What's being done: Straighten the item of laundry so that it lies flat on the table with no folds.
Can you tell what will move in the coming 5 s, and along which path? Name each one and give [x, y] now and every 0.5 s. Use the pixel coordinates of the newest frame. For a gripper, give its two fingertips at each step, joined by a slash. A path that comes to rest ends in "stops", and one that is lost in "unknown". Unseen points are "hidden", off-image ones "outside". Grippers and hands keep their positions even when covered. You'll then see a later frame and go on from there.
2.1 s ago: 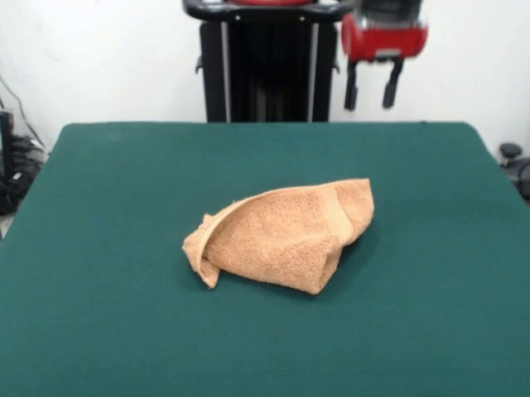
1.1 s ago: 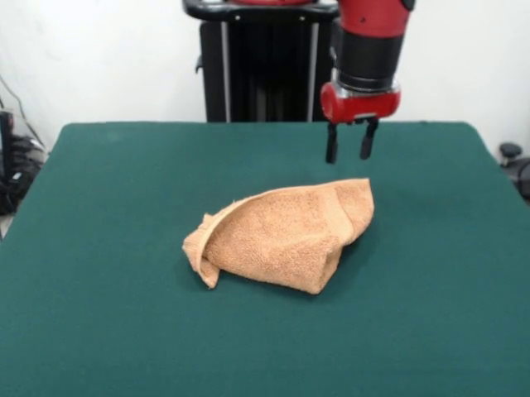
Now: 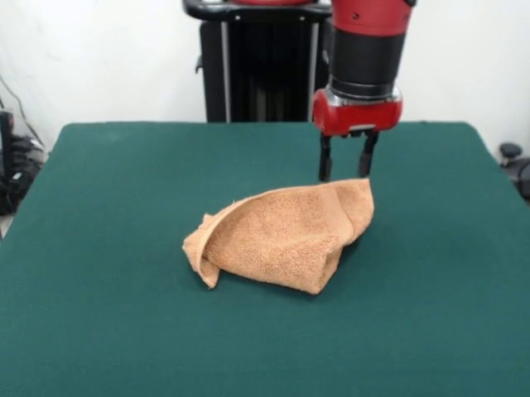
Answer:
orange towel: [282, 234] [282, 235] [283, 236] [283, 237] [283, 237] [284, 236] [287, 234] [291, 233] [292, 229] [297, 215] [303, 175]
gripper: [359, 175]/[330, 178] [354, 184]/[328, 188] [354, 191]/[328, 195] [367, 198]/[342, 203] [379, 203]/[353, 208] [378, 204]/[353, 210] [384, 207]/[359, 213] [378, 209]/[362, 213] [366, 209]/[366, 209] [371, 179]/[371, 179] [384, 112]/[384, 112]

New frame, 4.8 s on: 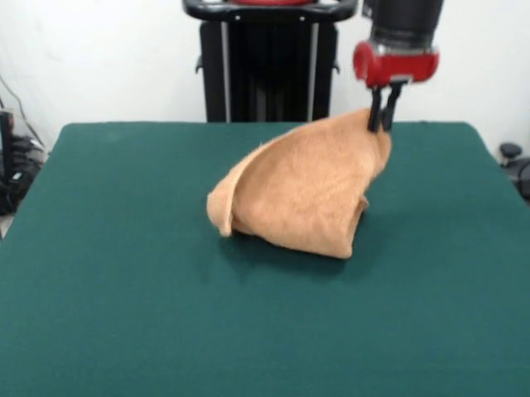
orange towel: [303, 186] [303, 158] [299, 144] [308, 114] [355, 92] [352, 95] [344, 102] [333, 120] [319, 146] [311, 164] [267, 160]
gripper: [379, 138]/[379, 138] [387, 95]/[387, 95] [380, 80]/[380, 80] [381, 36]/[381, 36] outside outside outside [350, 29]/[350, 29] [312, 70]/[312, 70] [284, 94]/[284, 94] [232, 82]/[232, 82]

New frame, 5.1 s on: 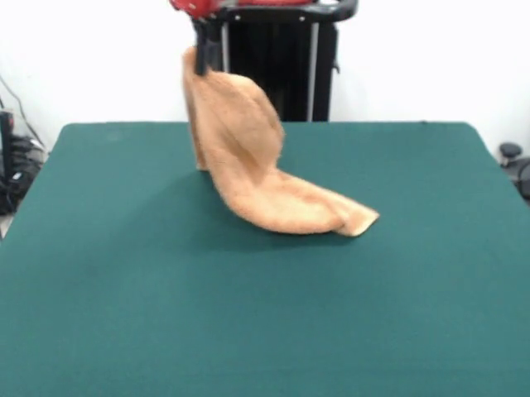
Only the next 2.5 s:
orange towel: [258, 159] [224, 166] [211, 188] [195, 201] stops
gripper: [217, 75]/[217, 75] [163, 68]/[163, 68] [172, 96]/[167, 100] [194, 98]/[180, 110] [221, 78]/[209, 88] [298, 73]/[294, 82]

